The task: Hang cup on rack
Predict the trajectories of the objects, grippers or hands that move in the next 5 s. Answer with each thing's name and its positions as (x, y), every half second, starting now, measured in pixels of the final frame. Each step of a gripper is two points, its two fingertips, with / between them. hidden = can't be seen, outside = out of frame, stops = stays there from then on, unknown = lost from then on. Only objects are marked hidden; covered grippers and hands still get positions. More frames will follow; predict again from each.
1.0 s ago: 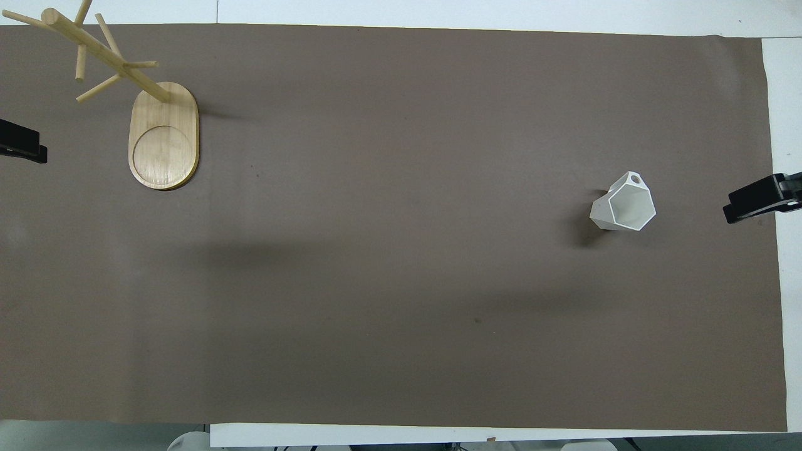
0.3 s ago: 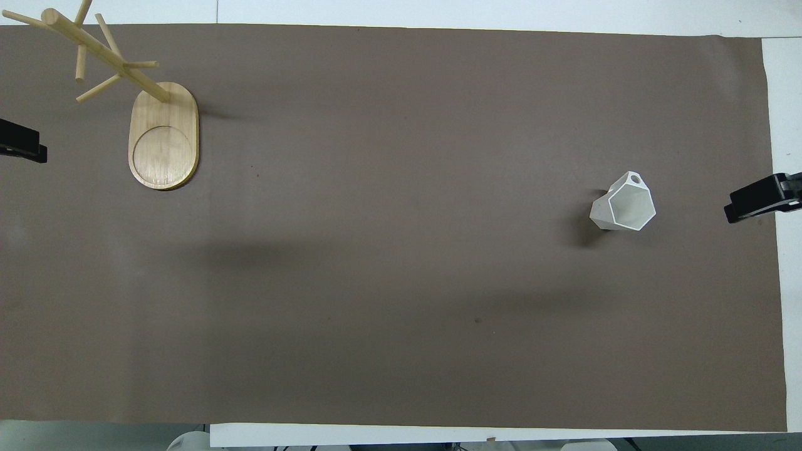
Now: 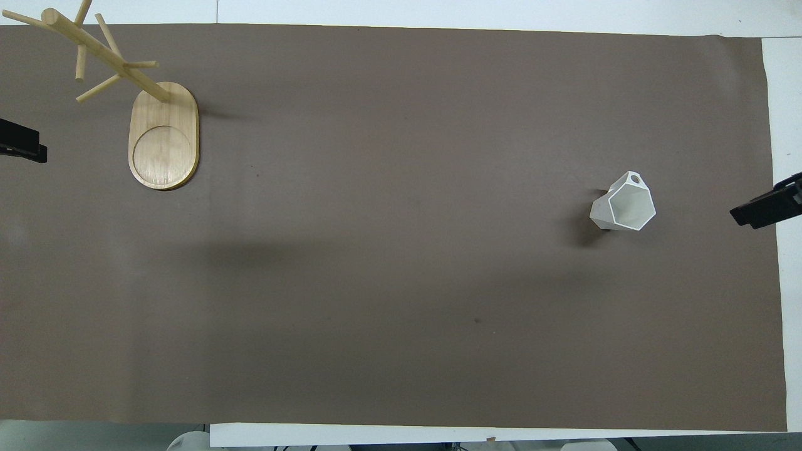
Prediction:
white faceted cup: (623, 203) (623, 203) (623, 203) (623, 203) (623, 203) (623, 203) (620, 204) (615, 207) (522, 179) (395, 171) (360, 178)
robot's left gripper: (36, 154)/outside (36, 154)/outside (36, 154)/outside (36, 154)/outside (37, 154)/outside (40, 154)/outside (40, 154)/outside (44, 155)/outside (103, 139)/(34, 146) (263, 119)/(207, 137) (333, 140)/(279, 156)
robot's right gripper: (798, 184)/(739, 216) (766, 164)/(754, 212) (678, 184)/(679, 230) (641, 198)/(640, 241) (632, 196)/(630, 239) (621, 190)/(619, 233) (613, 192)/(611, 236) (593, 195)/(594, 231) (515, 174)/(519, 211) (381, 162)/(378, 202) (351, 171)/(344, 212)

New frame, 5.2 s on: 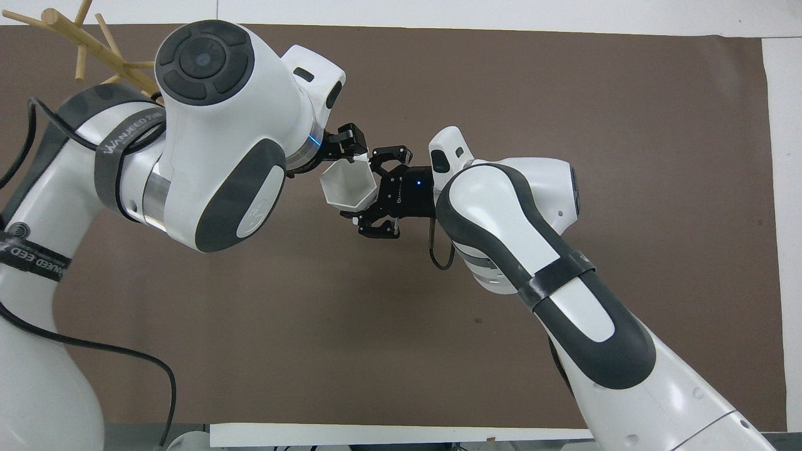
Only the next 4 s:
white faceted cup: (350, 182) (352, 179) (352, 179) (328, 157) (247, 61) (199, 46) (180, 66) (150, 85) (158, 74)
robot's left gripper: (346, 156)/(291, 170) (341, 178)/(308, 188) (328, 186)/(326, 186) (304, 161)/(302, 162) (218, 75)/(217, 77) (180, 69)/(180, 71) (168, 89)/(167, 91) (128, 107)/(127, 110) (121, 112)/(100, 146)
robot's right gripper: (352, 171)/(344, 211) (353, 170)/(345, 211) (353, 170)/(345, 210) (367, 155)/(356, 205) (488, 140)/(485, 189) (637, 135)/(623, 180) (768, 149)/(716, 179) outside/(756, 187) outside/(762, 204)

